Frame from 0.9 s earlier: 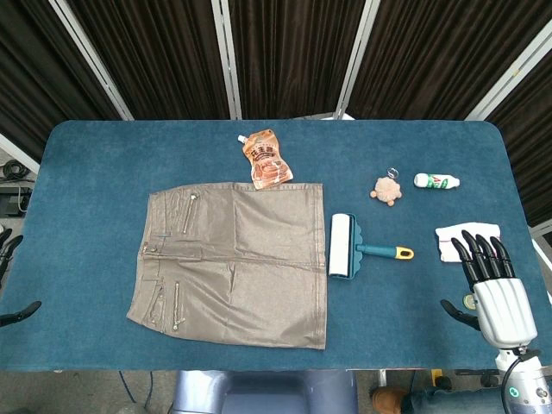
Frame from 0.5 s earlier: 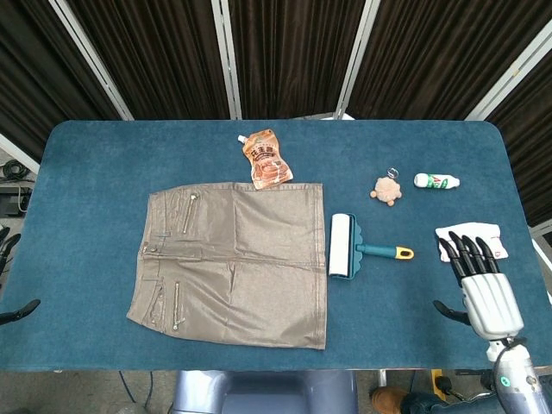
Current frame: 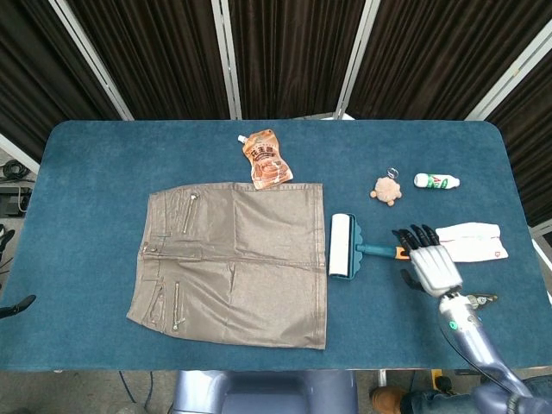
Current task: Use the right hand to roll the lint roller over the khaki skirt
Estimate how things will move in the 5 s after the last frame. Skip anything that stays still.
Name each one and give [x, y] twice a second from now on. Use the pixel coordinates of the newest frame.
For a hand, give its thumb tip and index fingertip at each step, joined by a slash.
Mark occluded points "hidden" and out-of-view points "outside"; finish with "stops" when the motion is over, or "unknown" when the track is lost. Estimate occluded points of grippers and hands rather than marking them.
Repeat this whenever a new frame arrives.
teal lint roller: [360, 248] [360, 248] [360, 247] [349, 244] [301, 258] [278, 274] [293, 271] [321, 257] [288, 288] [272, 299] [323, 257]
right robot hand: [402, 271]/[393, 231] [386, 263]/[372, 229] [384, 260]/[373, 237] [379, 257]/[366, 235] [334, 260]/[319, 242] [303, 271]/[292, 255] [312, 266]/[304, 252] [339, 252]/[332, 238] [303, 276]/[295, 264] [285, 285]/[278, 274] [337, 248]/[331, 235]

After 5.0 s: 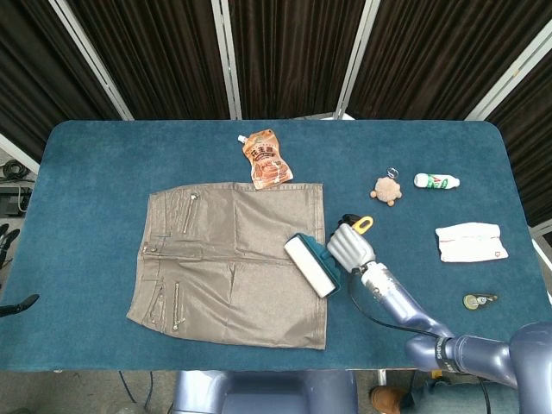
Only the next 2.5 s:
teal lint roller: [323, 257] [304, 274] [275, 300] [307, 277] [350, 258] [376, 247]
right robot hand: [337, 248]/[331, 235] [317, 264]/[311, 253] [287, 286]/[280, 275] [319, 264]/[313, 252] [362, 252]/[358, 233] [387, 245]/[385, 221]

